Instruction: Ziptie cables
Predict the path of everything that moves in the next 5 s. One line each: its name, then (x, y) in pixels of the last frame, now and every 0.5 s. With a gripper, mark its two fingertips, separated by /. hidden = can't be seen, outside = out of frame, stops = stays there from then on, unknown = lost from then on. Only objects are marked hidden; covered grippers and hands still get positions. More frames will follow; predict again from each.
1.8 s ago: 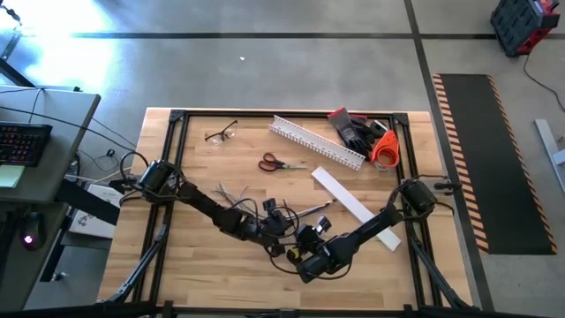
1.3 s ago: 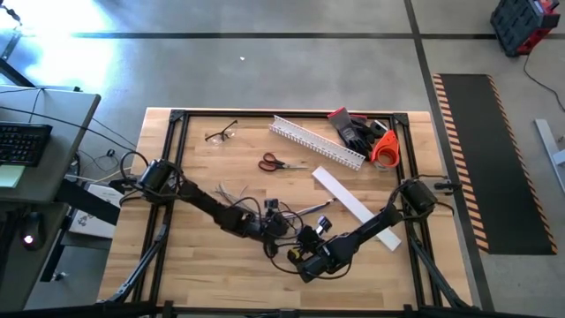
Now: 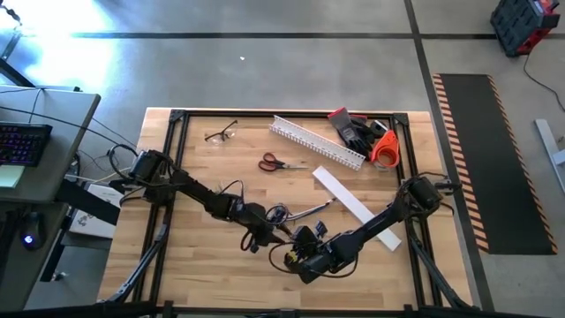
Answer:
robot's left gripper: (291, 235)/(285, 242) (293, 233)/(291, 236) stops
robot's right gripper: (290, 239)/(290, 239) (292, 240)/(292, 240) (294, 240)/(294, 240) (300, 252)/(304, 241) (293, 241)/(297, 235) (294, 238)/(295, 236) (294, 236)/(295, 235) (294, 235)/(295, 233) (294, 235)/(295, 233) (304, 239)/(304, 239) (296, 247)/(298, 243)

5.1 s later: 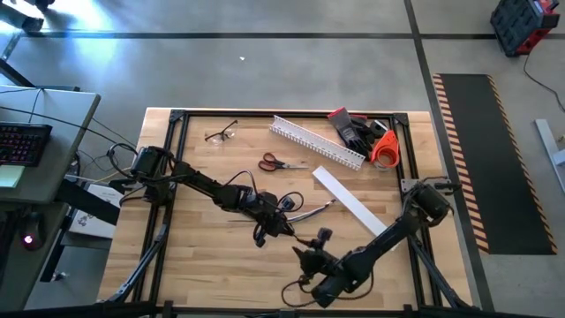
robot's right gripper: (293, 245)/(296, 239) (293, 239)/(295, 234) (293, 236)/(295, 232) (294, 235)/(294, 235) (307, 241)/(307, 241) (306, 252)/(307, 251) (295, 238)/(298, 231) (295, 235)/(296, 233) (301, 238)/(301, 238) (332, 252)/(332, 252) (291, 256)/(294, 249)

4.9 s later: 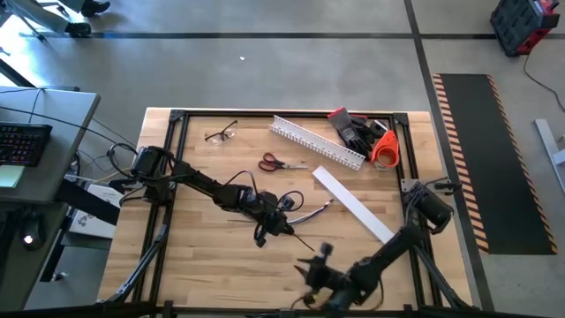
black zip tie: (299, 238) (299, 238) (301, 239) (307, 243) stops
robot's right gripper: (294, 263)/(296, 258) (294, 240)/(297, 234) (296, 234)/(296, 234) (330, 253)/(330, 253) (351, 268)/(351, 268) (292, 253)/(295, 246) (293, 235)/(295, 231) (295, 235)/(295, 234) (311, 252)/(311, 252) (308, 279)/(309, 275) (280, 259)/(282, 251)

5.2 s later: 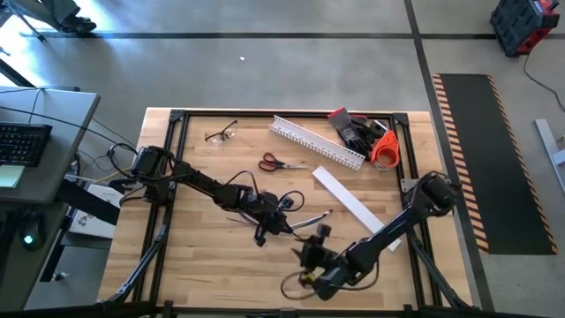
black zip tie: (308, 245) (311, 241) (309, 240) (310, 244) (311, 248) (311, 257) (312, 266) (312, 273) (307, 273) (303, 272) (300, 272)
robot's left gripper: (292, 231)/(292, 231) (292, 231)/(292, 231) (292, 231)/(292, 231) (292, 231)/(292, 231) (291, 231)/(291, 231) (291, 228)/(291, 228) (285, 221)/(285, 221) (260, 229)/(260, 229) (246, 213)/(246, 213) (256, 199)/(256, 199) (255, 206)/(255, 206)
robot's right gripper: (292, 246)/(295, 239) (293, 236)/(296, 231) (293, 231)/(295, 227) (294, 232)/(294, 232) (313, 252)/(313, 251) (321, 260)/(321, 260) (316, 279)/(320, 267) (318, 236)/(321, 225) (322, 243)/(320, 232) (311, 195)/(311, 182) (317, 153)/(321, 143)

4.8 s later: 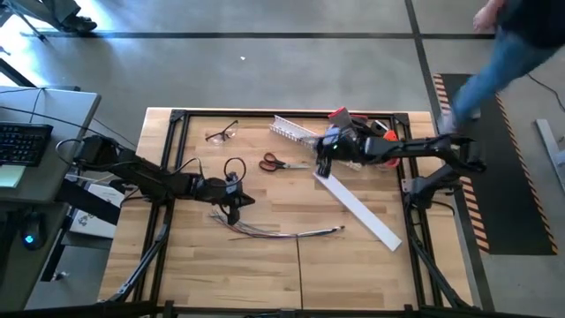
bundle of coloured wires: (272, 233) (272, 233) (272, 233) (272, 233) (272, 233) (272, 233) (272, 233) (272, 235) (271, 241) (271, 246) (276, 241)
black zip tie: (300, 272) (300, 272) (300, 272) (300, 272) (300, 272) (300, 272) (300, 272) (299, 274) (296, 279) (292, 284) (296, 278)
white slotted cable duct: (317, 143) (317, 143) (313, 137) (294, 160) (277, 192) (277, 201) stops
robot's left gripper: (254, 202)/(254, 202) (258, 201)/(258, 201) (257, 203)/(257, 203) (254, 213)/(254, 213) (243, 220)/(243, 220) (242, 222)/(242, 222) (244, 226)/(244, 226) (249, 231)/(249, 231) (269, 235)/(269, 238) (282, 236)/(281, 248) (278, 234)/(277, 246)
robot's right gripper: (310, 157)/(313, 146) (323, 159)/(326, 151) (331, 145)/(331, 145) (309, 183)/(309, 183) (294, 207)/(294, 207) (295, 212)/(296, 210) (326, 235)/(326, 225) (338, 235)/(338, 227) (328, 245)/(328, 244) (322, 244)/(322, 244) (321, 239)/(321, 239)

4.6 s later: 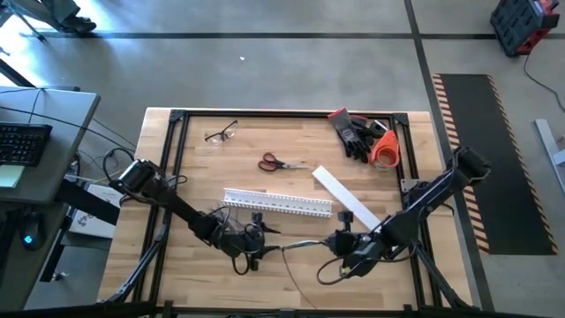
bundle of coloured wires: (272, 245) (277, 241) (281, 237) (284, 232) (283, 225) (283, 219) (284, 213) (287, 210) (288, 213) (287, 216) (286, 217)
black zip tie: (295, 282) (297, 277) (298, 272) (300, 265) (301, 257) (302, 249) (302, 246) (307, 246) stops
white slotted cable duct: (278, 202) (279, 205) (281, 208) (282, 210) (283, 212) (284, 214) stops
robot's left gripper: (280, 234)/(279, 246) (279, 233)/(279, 246) (285, 234)/(286, 245) (273, 237)/(273, 237) (258, 237)/(258, 237) (236, 228)/(236, 228) (228, 221)/(228, 221) (229, 221)/(229, 221) (222, 220)/(222, 223) (223, 215)/(223, 219) (231, 229)/(231, 233)
robot's right gripper: (324, 242)/(324, 242) (321, 239)/(321, 239) (327, 234)/(327, 234) (344, 232)/(344, 232) (347, 217)/(347, 217) (345, 210)/(345, 210) (335, 207)/(335, 207) (341, 201)/(341, 201) (346, 204)/(346, 204) (340, 213)/(340, 212) (348, 218)/(349, 211)

